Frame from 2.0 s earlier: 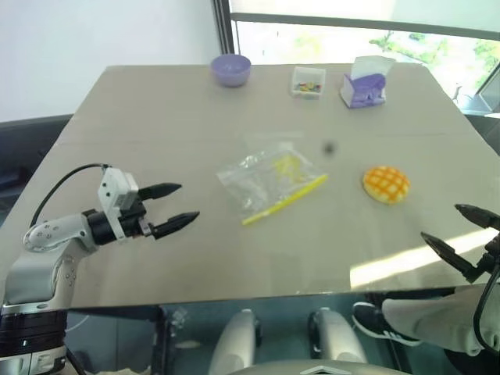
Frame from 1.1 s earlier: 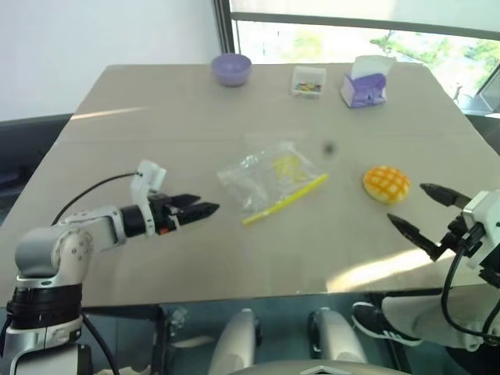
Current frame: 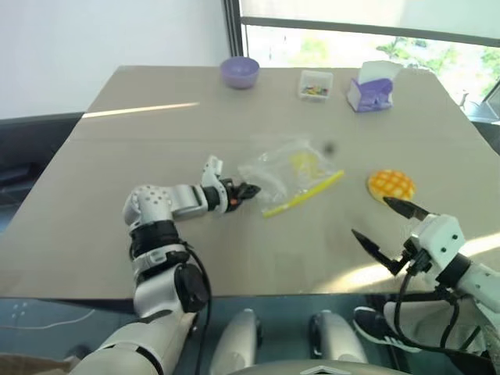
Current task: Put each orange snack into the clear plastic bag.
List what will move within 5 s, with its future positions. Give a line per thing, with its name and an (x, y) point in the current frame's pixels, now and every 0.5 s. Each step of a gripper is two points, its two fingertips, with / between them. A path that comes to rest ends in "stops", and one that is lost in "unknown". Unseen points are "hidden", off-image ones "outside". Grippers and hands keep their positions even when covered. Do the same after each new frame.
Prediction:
clear plastic bag with yellow zipper: (291, 176) (295, 158) (291, 150) (283, 151) (274, 159) (268, 156) (270, 154) (274, 150) (286, 150) (284, 147) (282, 145)
left gripper: (256, 187)/(261, 189) (266, 159)/(269, 162) (266, 149)/(268, 151) (257, 150)/(261, 153) (232, 164)/(244, 174) (241, 175)/(252, 194) (245, 170)/(252, 184) (248, 168)/(250, 171) (252, 160)/(255, 163) (250, 155)/(252, 159) (250, 157)/(252, 159)
right gripper: (383, 198)/(352, 229) (351, 168)/(329, 198) (331, 160)/(320, 178) (326, 163)/(324, 167) (318, 158)/(316, 162) (311, 155)/(309, 158) (313, 152)/(306, 161) (318, 148)/(303, 167) (313, 155)/(305, 159) (334, 160)/(323, 173) (300, 151)/(296, 155)

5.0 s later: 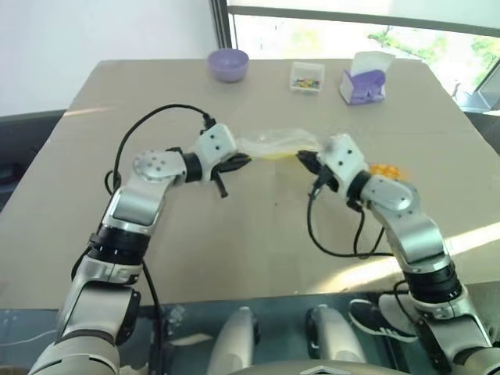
clear plastic bag with yellow zipper: (282, 145) (288, 145) (290, 141) (288, 145) (287, 147) (287, 147) (288, 147) (288, 148) stops
left gripper: (250, 157)/(252, 159) (255, 154)/(258, 157) (257, 159)/(259, 162) (256, 160)/(258, 163) (256, 162)/(258, 165) (257, 162)/(259, 166) stops
right gripper: (300, 151)/(296, 155) (282, 155)/(278, 159) (278, 157)/(275, 160) (280, 157)/(277, 160) (282, 156)/(279, 159) (283, 157)/(280, 160) (282, 159)/(279, 162) (284, 159)/(281, 162) stops

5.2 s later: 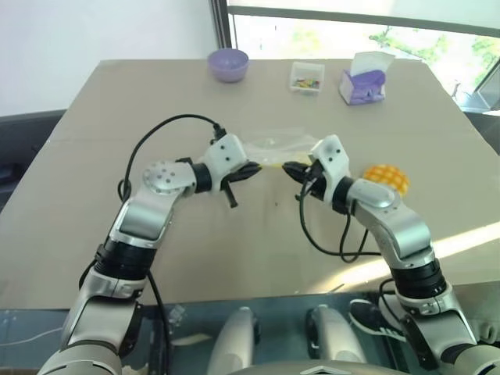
round orange waffle-patterned snack: (386, 183) (386, 183) (386, 183) (384, 182) (381, 181) (381, 181) (383, 182) (384, 182) (373, 177) (324, 161) (313, 162)
left gripper: (259, 165)/(262, 168) (263, 170)/(265, 173) (267, 177)/(270, 180) (265, 174)/(267, 177) (263, 173)/(266, 176) (258, 164)/(261, 166) (257, 162)/(260, 165) (256, 160)/(259, 163) (254, 156)/(257, 160) (258, 156)/(261, 160) (268, 167)/(271, 171)
right gripper: (285, 162)/(282, 166) (294, 159)/(291, 163) (305, 155)/(301, 159) (312, 157)/(299, 173) (314, 155)/(296, 180) (327, 146)/(304, 173) (377, 166)/(350, 178) (404, 182)/(378, 185) (388, 177)/(367, 182) (339, 160)/(319, 169) (327, 160)/(307, 168)

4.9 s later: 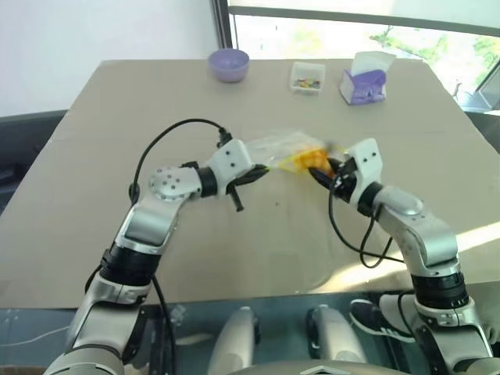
clear plastic bag with yellow zipper: (293, 152) (295, 159) (294, 161) (293, 162) (294, 161) (295, 158) (305, 141) (304, 141) (297, 175) stops
round orange waffle-patterned snack: (314, 162) (308, 162) (303, 166) (297, 168) (298, 166) (302, 161) (316, 152) (310, 141) (305, 173) stops
left gripper: (266, 166)/(270, 170) (274, 171)/(277, 175) (268, 166)/(271, 169) (262, 159)/(264, 162) (260, 157)/(263, 160) (259, 153)/(261, 156) (262, 111)/(265, 114) (265, 132)/(268, 135) (267, 176)/(270, 179) (273, 177)/(275, 181) (274, 180)/(276, 183)
right gripper: (328, 159)/(309, 168) (321, 164)/(300, 170) (329, 163)/(309, 181) (338, 161)/(324, 194) (339, 164)/(329, 188) (338, 162)/(337, 168) (355, 109)/(354, 116) (361, 139)/(356, 150) (346, 183)/(337, 201) (289, 171)/(283, 190) (281, 170)/(277, 186)

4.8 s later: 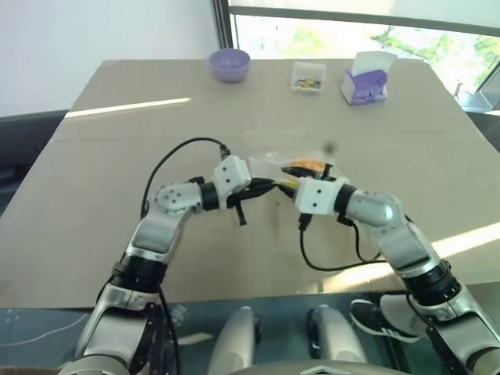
left gripper: (274, 180)/(277, 184) (273, 178)/(275, 182) (272, 177)/(275, 181) (272, 177)/(275, 180) (272, 176)/(275, 179) (275, 176)/(277, 179) (275, 177)/(278, 181) (274, 178)/(276, 182) (270, 178)/(272, 181) (262, 174)/(265, 178) (258, 172)/(261, 176)
right gripper: (281, 169)/(277, 185) (280, 171)/(277, 186) (279, 171)/(276, 184) (278, 172)/(276, 181) (278, 173)/(277, 179) (293, 175)/(292, 182) (317, 179)/(316, 185) (335, 179)/(334, 185) (345, 180)/(343, 186) (354, 183)/(348, 195) (353, 177)/(340, 201)

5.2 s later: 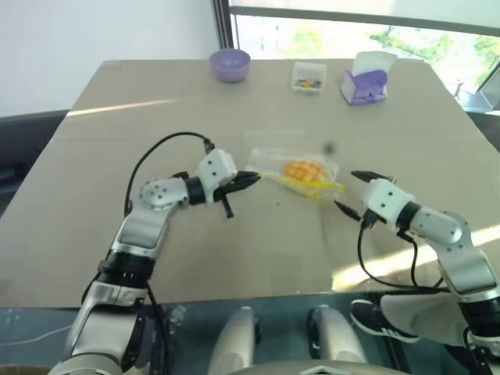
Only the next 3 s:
clear plastic bag with yellow zipper: (295, 171) (294, 173) (295, 173) (297, 177) (301, 165) (299, 178) (298, 184)
round orange waffle-patterned snack: (305, 177) (305, 177) (305, 180) (302, 188) (312, 171) (310, 172) (308, 173)
left gripper: (259, 173)/(262, 177) (260, 177)/(262, 180) (257, 168)/(260, 172) (251, 145)/(255, 149) (264, 151)/(267, 155) (254, 192)/(262, 207) (233, 189)/(249, 221)
right gripper: (351, 173)/(334, 201) (342, 173)/(328, 199) (338, 177)/(335, 184) (349, 159)/(346, 166) (354, 150)/(351, 155) (361, 192)/(349, 207) (383, 191)/(358, 220)

